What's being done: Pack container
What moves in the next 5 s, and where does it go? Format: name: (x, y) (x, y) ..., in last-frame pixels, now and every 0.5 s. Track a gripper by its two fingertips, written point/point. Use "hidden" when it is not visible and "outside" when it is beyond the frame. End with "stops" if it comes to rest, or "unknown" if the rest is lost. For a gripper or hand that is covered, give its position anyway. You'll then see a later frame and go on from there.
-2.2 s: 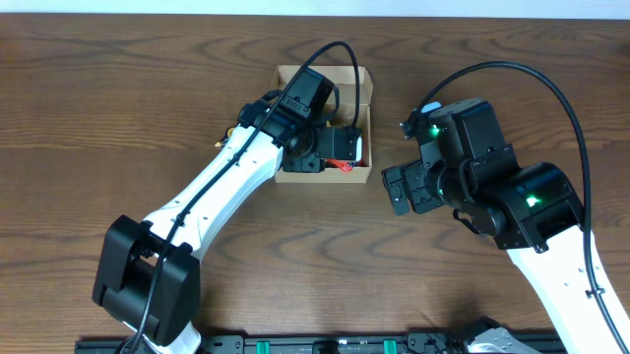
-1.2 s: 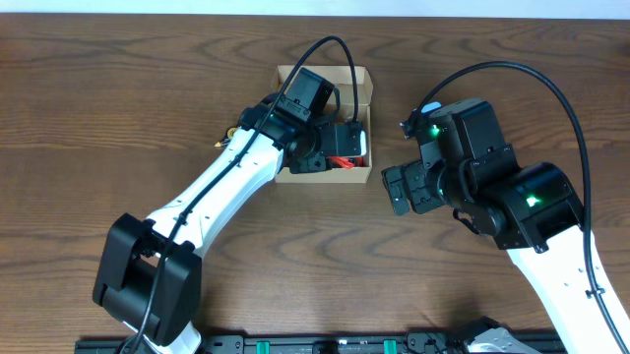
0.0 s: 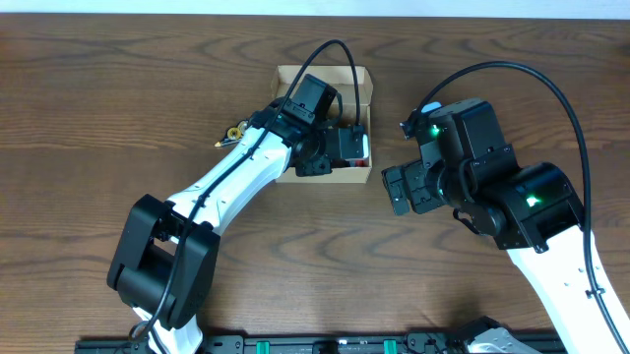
robot's left gripper: (330, 150)/(330, 156) (326, 143)/(326, 144) (323, 131)/(323, 133) (327, 154)/(327, 155) (329, 153)/(329, 155) (328, 141)/(330, 163) (250, 81)/(270, 102) (198, 95)/(238, 118) (214, 114)/(247, 135) (225, 114)/(257, 136) (235, 122)/(256, 137)

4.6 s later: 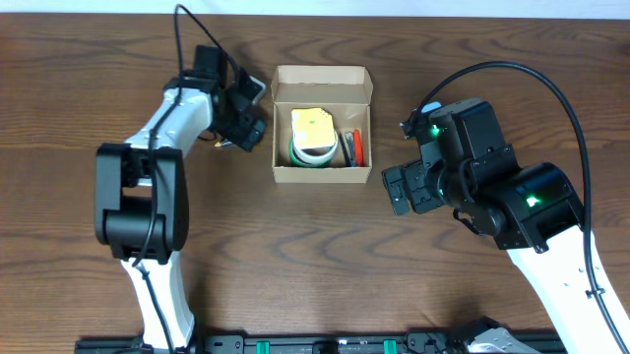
correction tape dispenser: (237, 134) (236, 134) (232, 134) (232, 103) (301, 119) (346, 142) stops
robot's left gripper: (229, 117)/(260, 139) (236, 123)/(254, 136) (237, 124)/(250, 133) (228, 77)/(246, 85) (331, 99)/(349, 106) (346, 115)/(365, 117) (341, 112)/(373, 117) (287, 82)/(294, 82) (223, 75)/(223, 75) (249, 76)/(249, 76) (269, 95)/(269, 95)
robot's right gripper: (386, 181)/(440, 160) (386, 181)/(440, 160) (386, 181)/(440, 160) (386, 181)/(440, 160) (386, 181)/(440, 160) (386, 181)/(440, 160) (386, 181)/(440, 160) (386, 181)/(440, 160) (392, 135)/(400, 133) (400, 101)/(400, 101) (377, 101)/(377, 101)

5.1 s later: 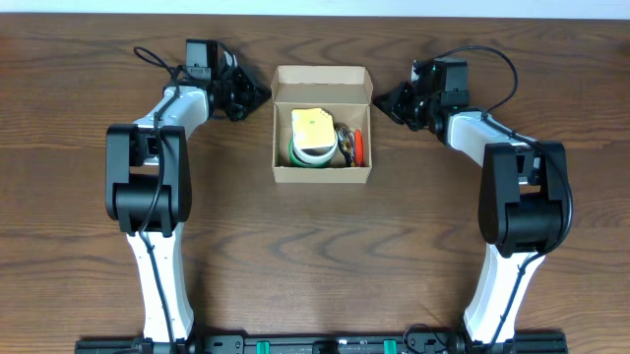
cardboard box with hinged lid: (322, 125) (322, 122) (320, 106) (319, 110) (321, 139) stops
robot's left gripper: (270, 92)/(270, 91) (276, 83)/(276, 82) (278, 64)/(279, 63) (279, 48)/(280, 48) (277, 72)/(277, 72) (268, 118)/(269, 118) (279, 152)/(279, 152) (275, 157)/(276, 157) (263, 198)/(264, 199) (232, 234)/(278, 252) (202, 223)/(252, 237)
robot's right gripper: (374, 100)/(374, 100) (362, 98)/(362, 98) (360, 82)/(360, 82) (360, 75)/(360, 75) (362, 94)/(362, 94) (363, 128)/(363, 128) (365, 157)/(365, 157) (369, 154)/(369, 154) (417, 183)/(417, 183) (401, 219)/(446, 215) (401, 219)/(446, 215)

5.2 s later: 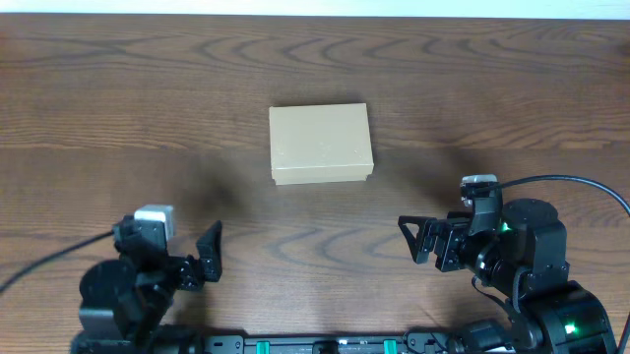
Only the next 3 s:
robot's right gripper: (401, 219)/(446, 215) (401, 219)/(446, 216) (401, 219)/(446, 216) (401, 225)/(447, 222) (408, 264)/(455, 248) (380, 267)/(418, 242) (380, 268)/(418, 245)

